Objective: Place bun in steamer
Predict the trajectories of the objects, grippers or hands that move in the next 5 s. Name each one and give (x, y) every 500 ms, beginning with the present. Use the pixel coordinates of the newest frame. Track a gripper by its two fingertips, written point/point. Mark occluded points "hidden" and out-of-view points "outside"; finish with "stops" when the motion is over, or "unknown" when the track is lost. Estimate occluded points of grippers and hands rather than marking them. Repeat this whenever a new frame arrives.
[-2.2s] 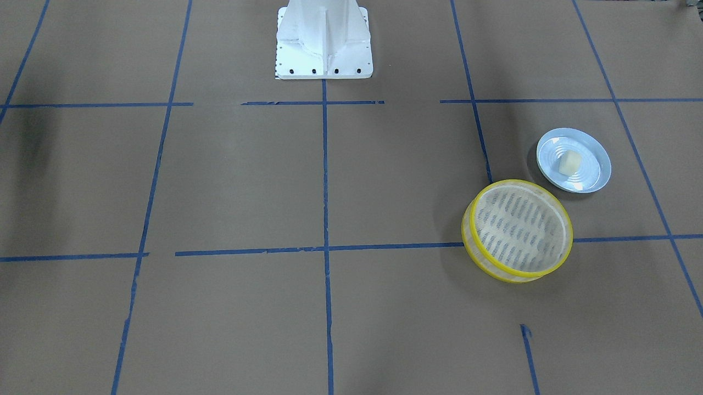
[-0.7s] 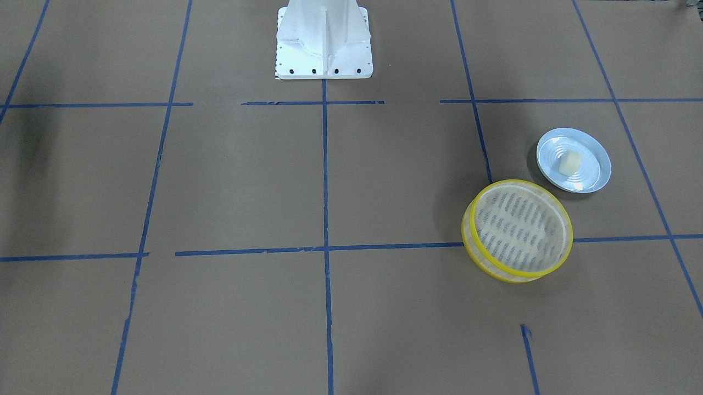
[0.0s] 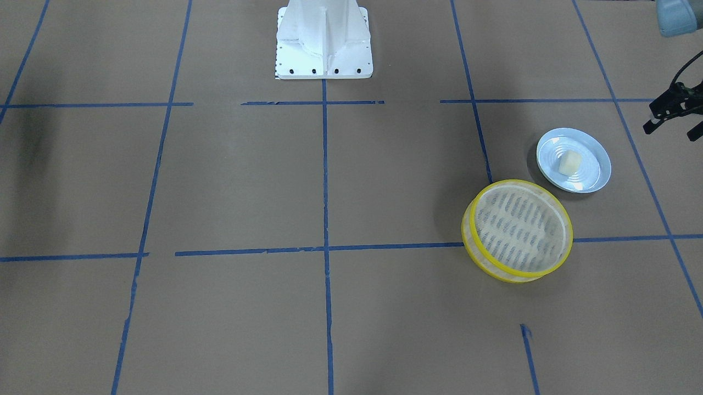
white bun: (569, 163) (569, 163) (569, 163) (569, 163) (569, 163) (569, 163) (569, 163) (569, 164) (570, 163) (575, 155) (589, 143)
robot's left gripper: (677, 139)/(636, 133) (635, 152)/(596, 148) (610, 160)/(574, 158) (601, 165)/(565, 163) (592, 164)/(557, 161) (588, 162)/(555, 159) (581, 162)/(560, 160) (577, 162)/(564, 161) (574, 162)/(565, 161) (578, 152)/(569, 151) (587, 140)/(578, 140)

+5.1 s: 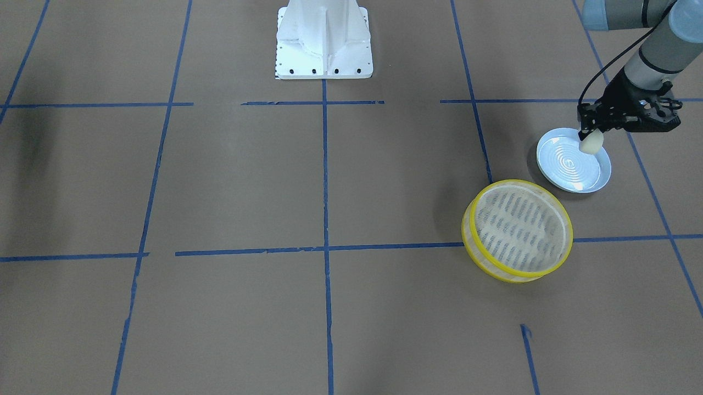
white bun: (591, 142) (558, 170) (527, 197) (515, 209) (511, 214) stops
robot's left gripper: (591, 139)/(581, 139) (575, 159)/(564, 159) (528, 190)/(517, 191) (508, 207)/(499, 208) (515, 212)/(505, 213) (520, 213)/(505, 214) (535, 211)/(497, 214) (573, 208)/(529, 209) outside/(645, 171) outside outside

